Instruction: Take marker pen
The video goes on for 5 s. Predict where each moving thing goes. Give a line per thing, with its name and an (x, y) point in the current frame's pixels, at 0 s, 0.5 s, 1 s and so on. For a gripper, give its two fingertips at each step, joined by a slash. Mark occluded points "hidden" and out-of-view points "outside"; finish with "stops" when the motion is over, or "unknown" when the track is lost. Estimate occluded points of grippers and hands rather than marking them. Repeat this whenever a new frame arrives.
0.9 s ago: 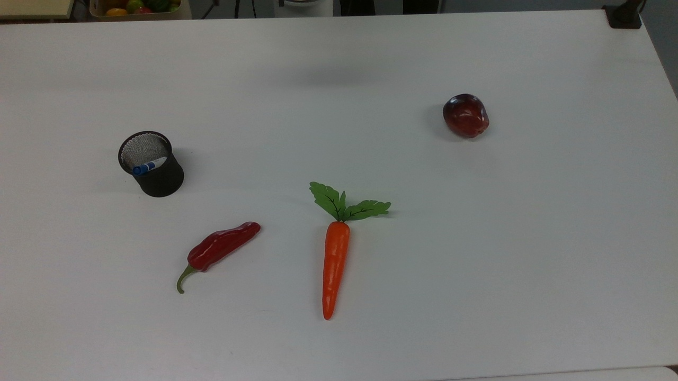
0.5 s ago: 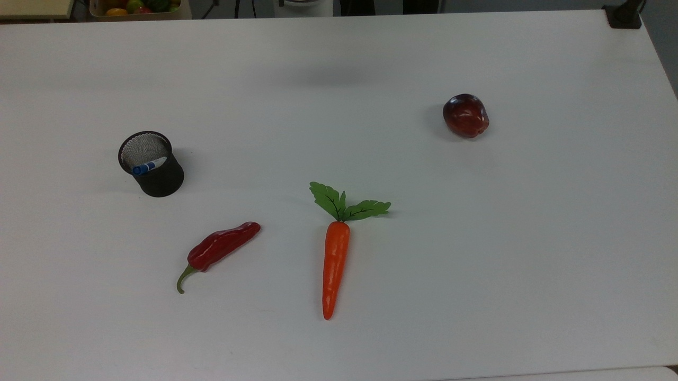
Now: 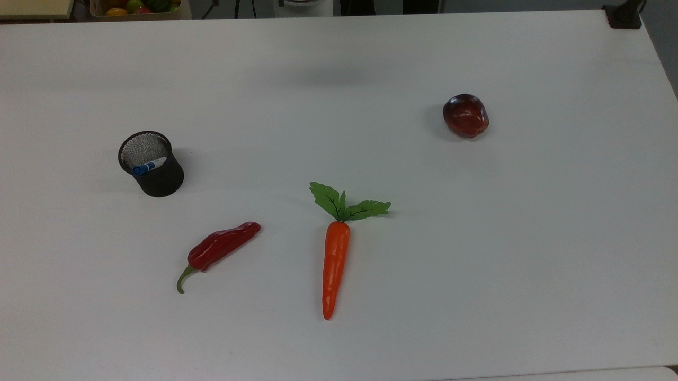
blue and white marker pen: (151, 165) (151, 165) (151, 165) (151, 165) (151, 165) (151, 165) (151, 165) (151, 165) (150, 165) (136, 160) (128, 133)
gripper: (219, 3)/(278, 3) outside/(244, 5) (138, 1)/(196, 9) (103, 45)/(160, 56) (91, 116)/(145, 128) (101, 147)/(151, 158) (118, 165)/(156, 172) (130, 174)/(147, 177) (133, 175)/(142, 177) (118, 167)/(128, 168) (90, 132)/(101, 134)

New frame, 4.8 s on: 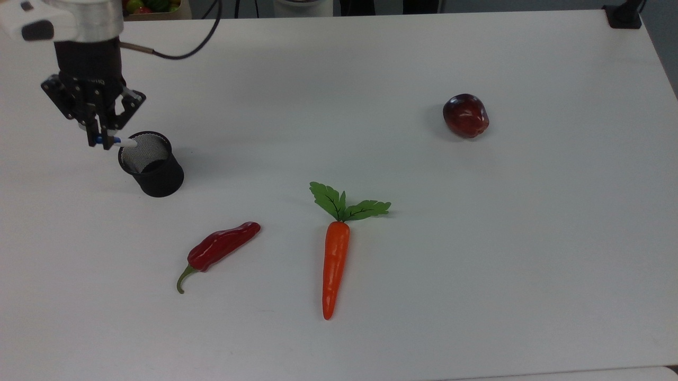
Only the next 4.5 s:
blue and white marker pen: (117, 141) (148, 119) (252, 95) (317, 86) (335, 105) (332, 123) (329, 134) stops
gripper: (96, 143)/(107, 146) (120, 122)/(131, 124) (252, 111)/(263, 111) (326, 96)/(335, 95) (333, 131)/(341, 130) (330, 146)/(339, 146) (312, 145)/(349, 145) (307, 136)/(356, 135) (273, 66)/(328, 69) (230, 12)/(288, 15)

